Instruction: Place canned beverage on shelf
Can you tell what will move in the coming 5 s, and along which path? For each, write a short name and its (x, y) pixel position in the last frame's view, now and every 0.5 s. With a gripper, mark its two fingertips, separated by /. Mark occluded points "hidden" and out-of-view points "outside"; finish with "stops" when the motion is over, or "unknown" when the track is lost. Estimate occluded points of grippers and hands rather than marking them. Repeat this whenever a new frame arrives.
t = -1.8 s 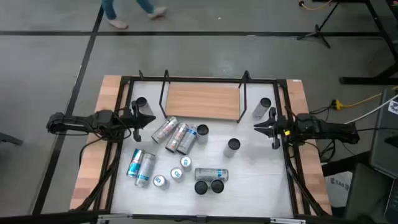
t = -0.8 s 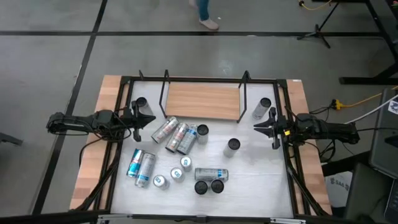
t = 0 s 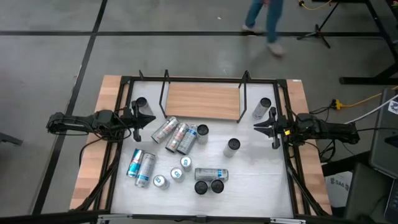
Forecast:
robot's right gripper: (254, 128)/(254, 126) (256, 126)/(255, 119) (256, 129)/(255, 116) (264, 119)/(261, 107) (268, 112)/(266, 100) (264, 96)/(271, 87) (267, 89)/(279, 83) (268, 93)/(280, 88) (263, 94)/(276, 90) (262, 98)/(274, 95) (258, 101)/(270, 98)

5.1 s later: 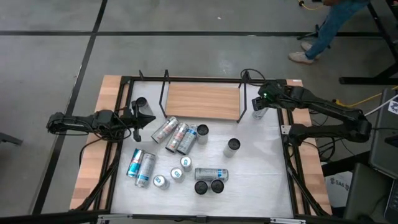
silver can with black top: (262, 108) (262, 108) (261, 108) (263, 97) (264, 87) (245, 81) (230, 87) (225, 91) (223, 92) (222, 95) (221, 96)
robot's left gripper: (156, 118)/(156, 118) (156, 118)/(156, 118) (156, 118)/(156, 118) (156, 118)/(156, 118) (155, 116)/(155, 116) (153, 113)/(153, 113) (154, 112)/(154, 112) (160, 110)/(160, 110) (173, 107)/(173, 107) (189, 111)/(189, 111) (193, 113)/(193, 113)
robot's right gripper: (257, 102)/(270, 99) (258, 106)/(270, 103) (259, 106)/(268, 104) (262, 104)/(271, 101) (266, 87)/(275, 83) (250, 76)/(258, 70) (228, 86)/(234, 79) (224, 91)/(229, 83) (221, 91)/(226, 84) (219, 96)/(224, 88) (218, 97)/(224, 87)

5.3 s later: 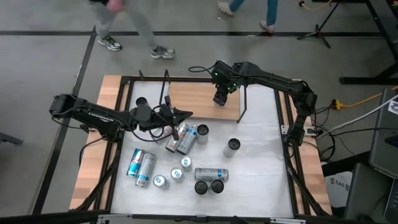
robot's left gripper: (193, 113)/(193, 113) (193, 113)/(193, 113) (198, 107)/(198, 107) (214, 92)/(214, 92) (216, 95)/(216, 95) (216, 100)/(216, 100) (215, 96)/(215, 96) (214, 93)/(214, 93) (212, 88)/(212, 88) (212, 93)/(212, 93) (214, 102)/(214, 102)
robot's right gripper: (218, 97)/(224, 87) (220, 93)/(227, 83) (236, 88)/(244, 77) (242, 98)/(251, 86) (237, 91)/(246, 80) (230, 86)/(237, 75) (227, 89)/(233, 77) (226, 91)/(232, 80) (224, 94)/(229, 82) (228, 88)/(235, 76) (224, 87)/(230, 75)

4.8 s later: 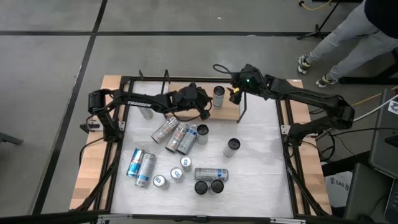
robot's left gripper: (213, 100)/(213, 100) (213, 100)/(213, 100) (210, 93)/(210, 93) (209, 89)/(209, 89) (207, 93)/(207, 93) (211, 103)/(211, 103) (210, 100)/(210, 100) (210, 99)/(210, 99) (209, 92)/(209, 92) stops
robot's right gripper: (227, 88)/(234, 76) (223, 88)/(228, 76) (221, 91)/(226, 79) (220, 99)/(223, 87) (226, 92)/(231, 80) (223, 87)/(228, 74) (222, 87)/(227, 75) (220, 89)/(225, 77) (221, 93)/(225, 80) (222, 95)/(225, 83) (222, 89)/(226, 76)

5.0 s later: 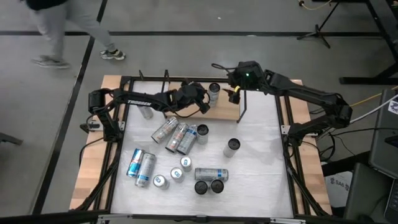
silver can with black top: (213, 95) (213, 95) (213, 95) (213, 95) (213, 95) (213, 95) (213, 95) (217, 93) (227, 84) (231, 82) (230, 83)
robot's right gripper: (222, 89)/(226, 76) (216, 92)/(218, 79) (212, 94)/(214, 82) (213, 93)/(214, 81) (212, 96)/(213, 84) (212, 96)/(213, 84) (212, 95)/(213, 86) (215, 93)/(216, 84) (227, 83)/(230, 74) stops

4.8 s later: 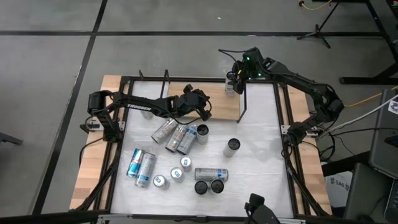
robot's left gripper: (210, 97)/(210, 97) (210, 97)/(210, 97) (210, 97)/(210, 97) (210, 97)/(210, 97) (210, 97)/(210, 97) (208, 93)/(208, 93) (192, 91)/(192, 91) (182, 99)/(182, 99) (183, 102)/(183, 102) (183, 110)/(183, 110) (190, 132)/(190, 132)
robot's right gripper: (228, 83)/(232, 75) (229, 83)/(233, 73) (229, 83)/(233, 73) (230, 81)/(234, 70) (230, 83)/(233, 72) (225, 97)/(223, 85) (218, 111)/(214, 98) (214, 127)/(208, 114) (210, 133)/(203, 121) (208, 132)/(202, 119) (210, 126)/(206, 113)

